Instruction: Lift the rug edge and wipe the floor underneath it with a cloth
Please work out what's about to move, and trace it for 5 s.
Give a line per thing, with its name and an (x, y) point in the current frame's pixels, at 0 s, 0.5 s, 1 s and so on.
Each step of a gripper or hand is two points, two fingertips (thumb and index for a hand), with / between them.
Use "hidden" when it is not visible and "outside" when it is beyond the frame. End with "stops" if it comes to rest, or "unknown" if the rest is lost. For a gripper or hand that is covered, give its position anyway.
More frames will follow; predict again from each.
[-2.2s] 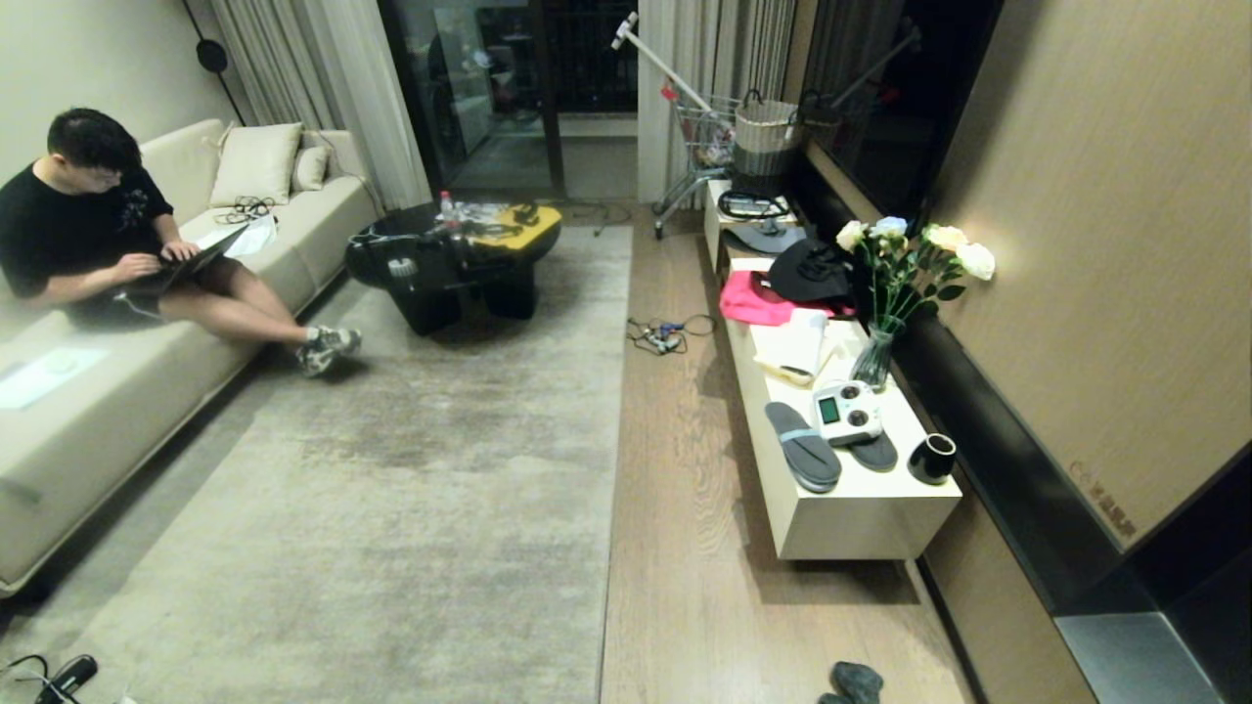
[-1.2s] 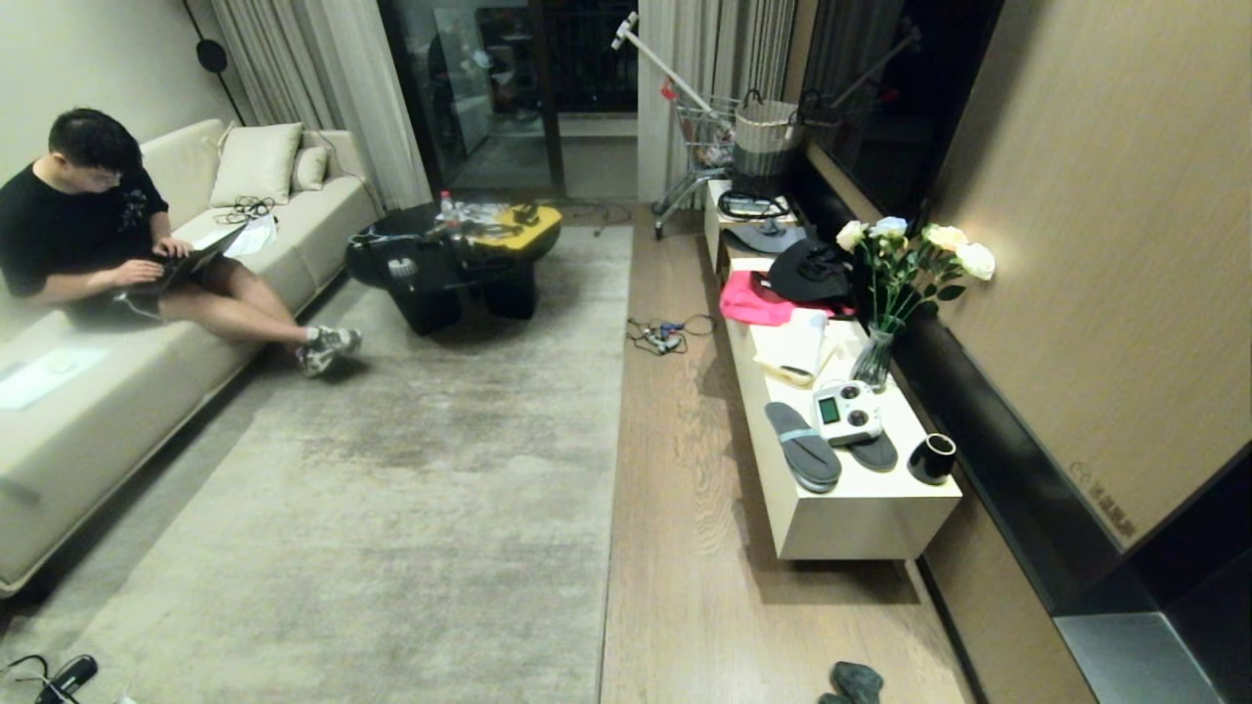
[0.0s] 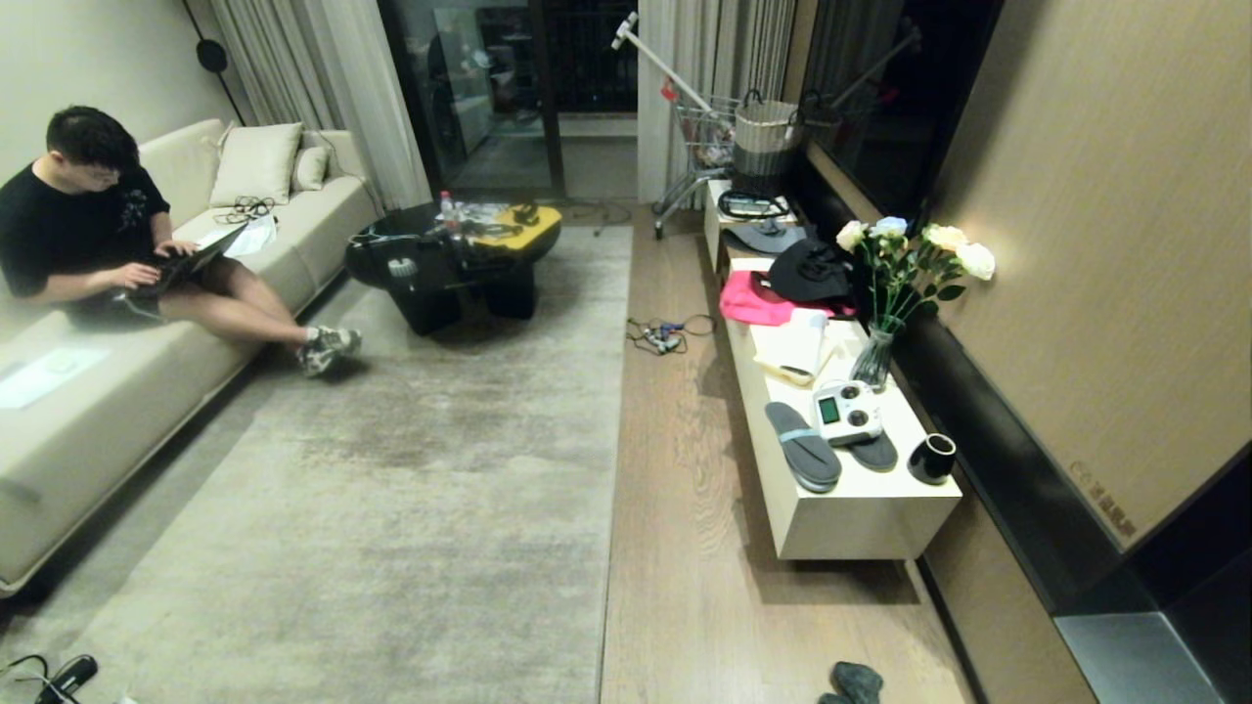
dark grey cloth: (851, 694) (851, 694) (851, 694) (851, 694) (851, 694) (855, 691) (859, 686) (863, 682) (871, 677) (882, 667) (894, 658)
hand on the left: (147, 268)/(160, 272) (143, 269)/(155, 274) (139, 271)/(151, 277) (136, 275)/(148, 281) (133, 277)/(145, 284) (129, 270)/(143, 276) (135, 254)/(149, 258) (142, 242)/(156, 246) (129, 229)/(145, 233) (116, 209)/(133, 214) (102, 188)/(119, 193)
hand on the right: (159, 252)/(176, 254) (159, 252)/(176, 254) (159, 252)/(176, 255) (159, 252)/(176, 256) (158, 252)/(176, 256) (157, 249)/(174, 251) (153, 241)/(170, 242) (148, 230)/(166, 232) (145, 217)/(160, 219) (133, 197)/(148, 199) (121, 176)/(135, 177)

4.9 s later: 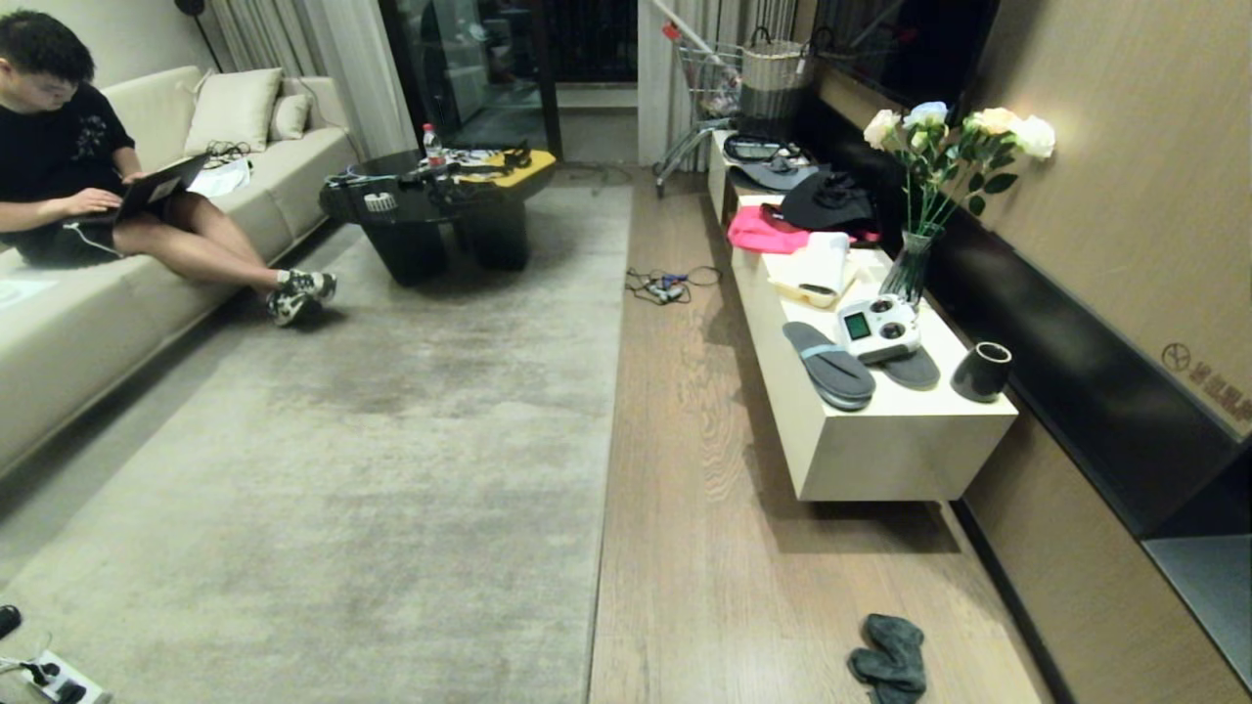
dark grey cloth: (890, 661) (903, 648) (907, 644) (908, 643) (910, 642) (910, 641) (910, 641) (910, 640) (911, 631) (911, 622) (913, 596)
hand on the left: (106, 194)/(123, 199) (93, 172)/(109, 177) (90, 167)/(106, 171) (58, 125)/(79, 128) (14, 68)/(42, 70) (6, 66)/(37, 68) (6, 70)/(36, 72) (7, 78)/(34, 79) (15, 99)/(36, 103) (22, 119)/(39, 126) outside
hand on the right: (125, 182)/(139, 184) (110, 159)/(123, 159) (105, 153)/(116, 153) (103, 152)/(115, 152) (102, 151)/(114, 151) (102, 151)/(113, 151) (102, 151)/(113, 151) (100, 147)/(111, 147) (88, 130)/(100, 130) (77, 113)/(88, 113) (36, 60)/(49, 60)

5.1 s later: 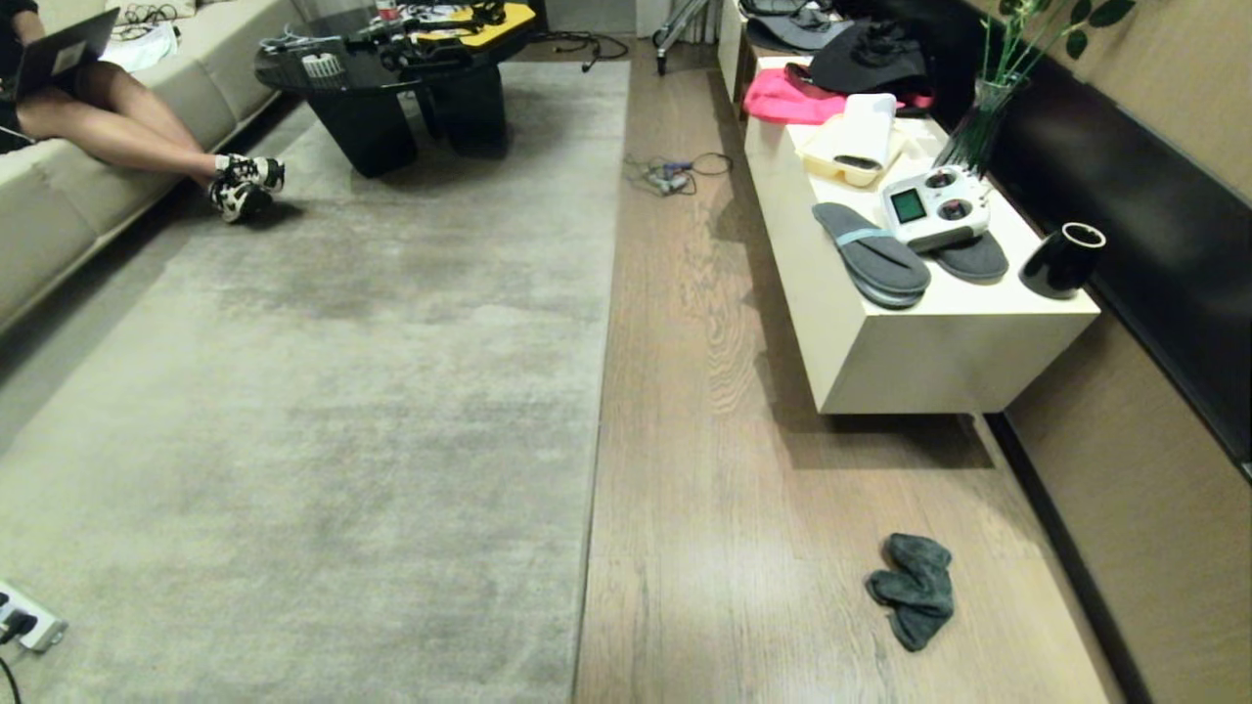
dark grey cloth: (914, 589) (920, 560) (927, 534) (936, 509) (949, 485) (965, 461) (987, 439) (1013, 418) (1043, 396) (1077, 378) (1096, 370)

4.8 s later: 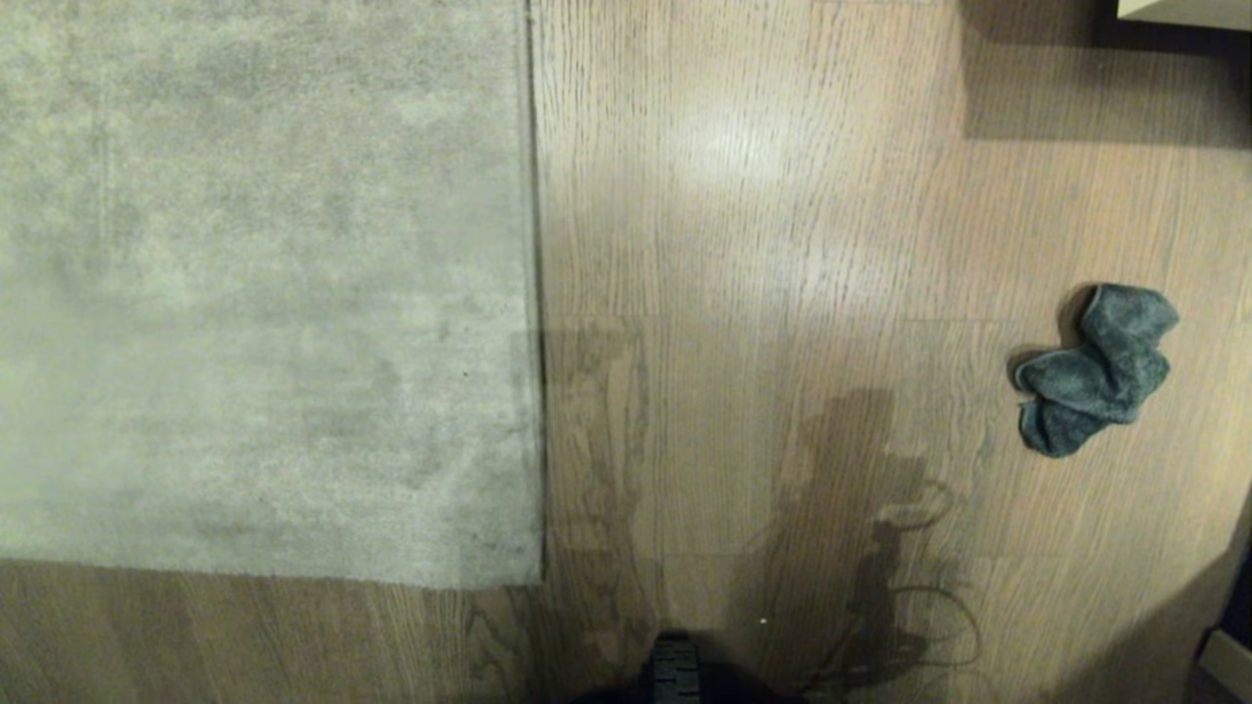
robot's right gripper: outside outside outside outside outside outside outside outside outside outside (1183, 467)/(1185, 467)

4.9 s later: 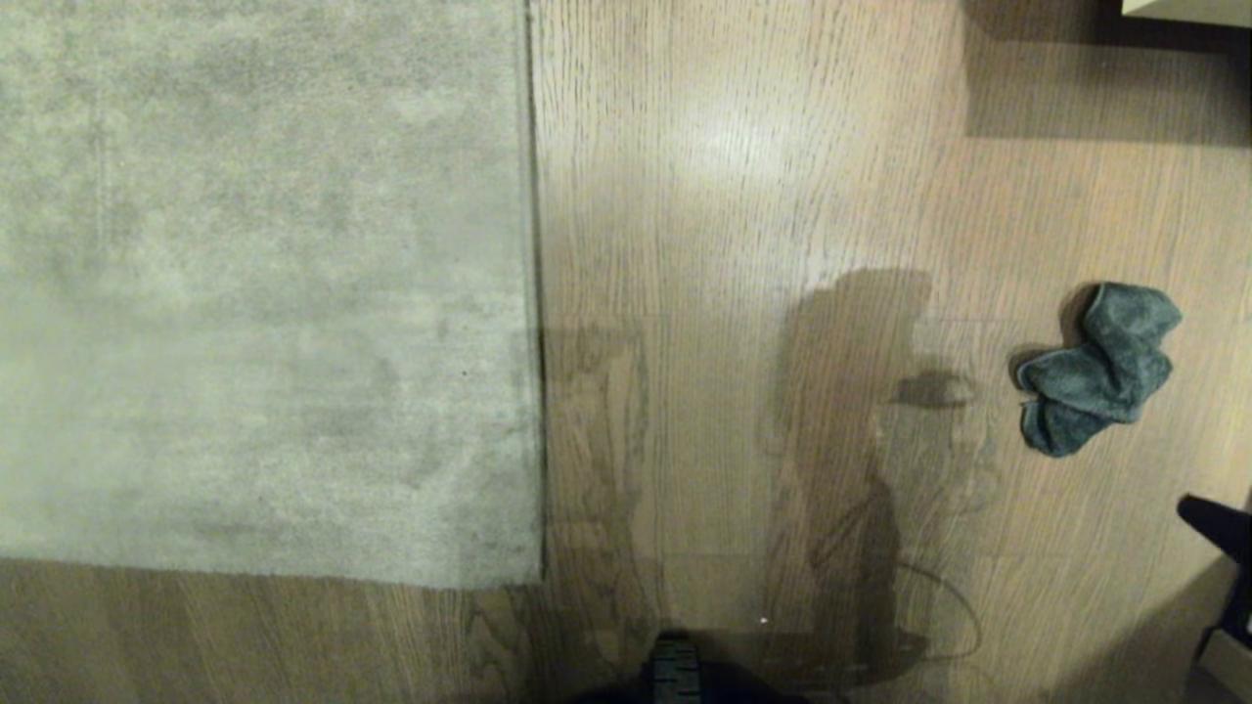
dark grey cloth: (1098, 370) (1098, 370) (1098, 370) (1098, 371) (1101, 375) (1103, 379) (1093, 384) (1090, 407) (1121, 413) (1159, 462) (1183, 558)
robot's right gripper: (1197, 493)/(1199, 493) (1168, 422)/(1201, 427) (1156, 392)/(1246, 407) (1115, 363)/(1213, 373) (1115, 369)/(1215, 383) (1130, 384)/(1182, 392) (1144, 396)/(1148, 397) (1141, 426)/(1145, 427) (1183, 437)/(1187, 437) (1235, 492)/(1239, 493) outside

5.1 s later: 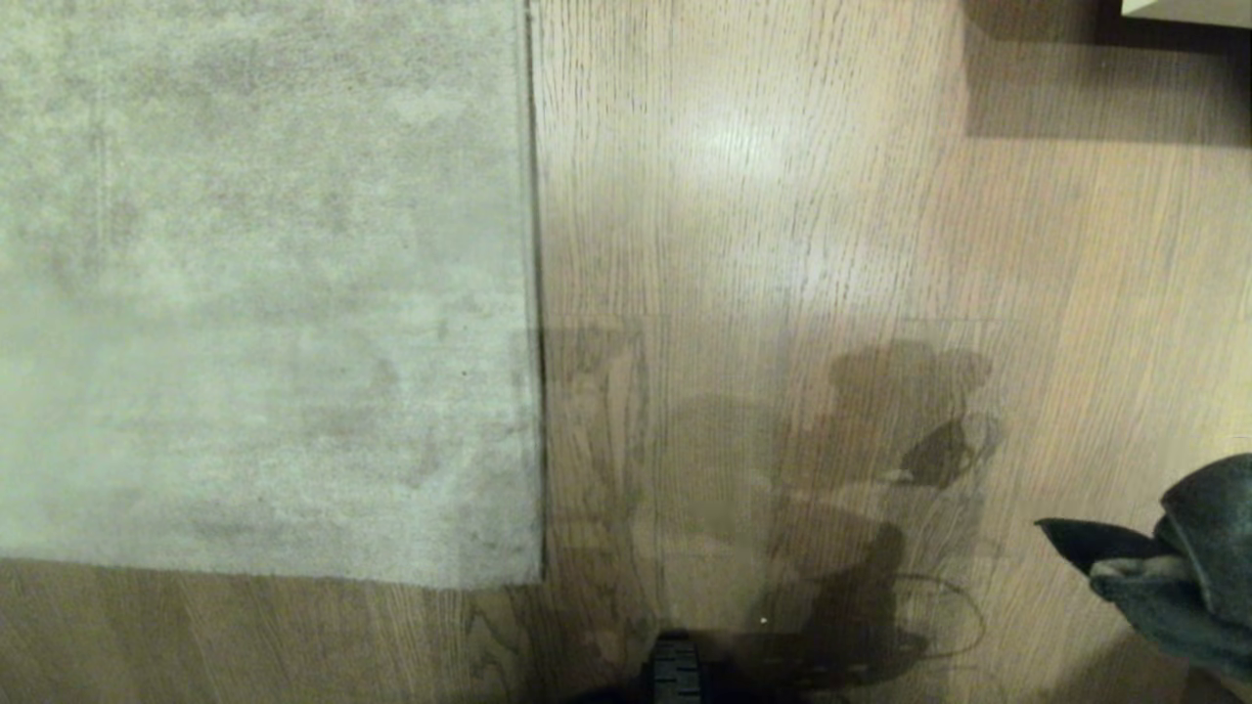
dark grey cloth: (1186, 571) (1197, 652) (1186, 661) (1188, 648) stops

